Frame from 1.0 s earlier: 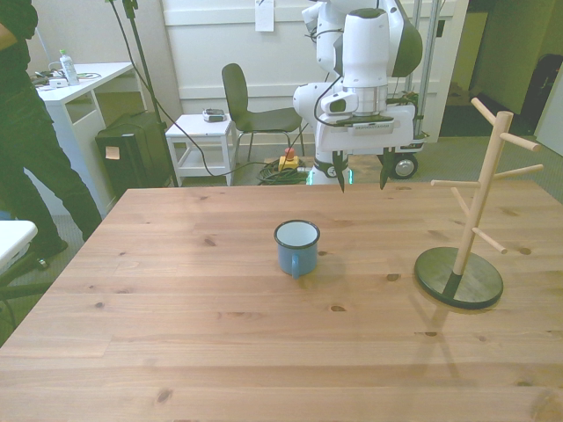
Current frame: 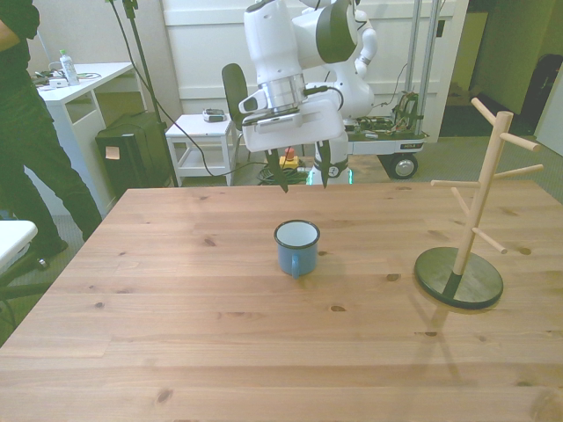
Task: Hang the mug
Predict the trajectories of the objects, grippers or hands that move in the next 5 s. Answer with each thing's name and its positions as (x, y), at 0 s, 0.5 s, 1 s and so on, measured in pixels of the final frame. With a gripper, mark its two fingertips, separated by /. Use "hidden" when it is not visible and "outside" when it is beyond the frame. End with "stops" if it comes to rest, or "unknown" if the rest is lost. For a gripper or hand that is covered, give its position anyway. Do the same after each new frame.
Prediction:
blue mug: (297, 249) (297, 249) (297, 249) (297, 249) (297, 249) (298, 250) (300, 252) (303, 254) (290, 232) (327, 202) (365, 172)
white robot gripper with black fingers: (286, 193)/(325, 187) (266, 208)/(304, 206) (266, 222)/(303, 223) (266, 236)/(303, 240) (268, 244)/(304, 248) (270, 247)/(301, 251) (275, 249)/(294, 251) (281, 250)/(287, 251) (268, 232)/(274, 232) (303, 207)/(309, 206) (341, 176)/(348, 176)

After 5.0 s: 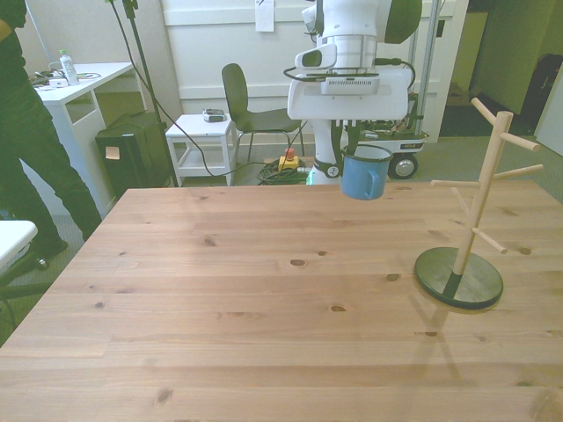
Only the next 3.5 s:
blue mug: (365, 172) (374, 157) (379, 149) (400, 156) (416, 166) (422, 174) (427, 190) (443, 210)
white robot gripper with black fingers: (341, 176)/(348, 176) (351, 160)/(358, 160) (355, 151)/(362, 151) (375, 159)/(382, 159) (391, 169)/(398, 169) (396, 176)/(403, 177) (396, 185)/(405, 186) (388, 184)/(408, 186)

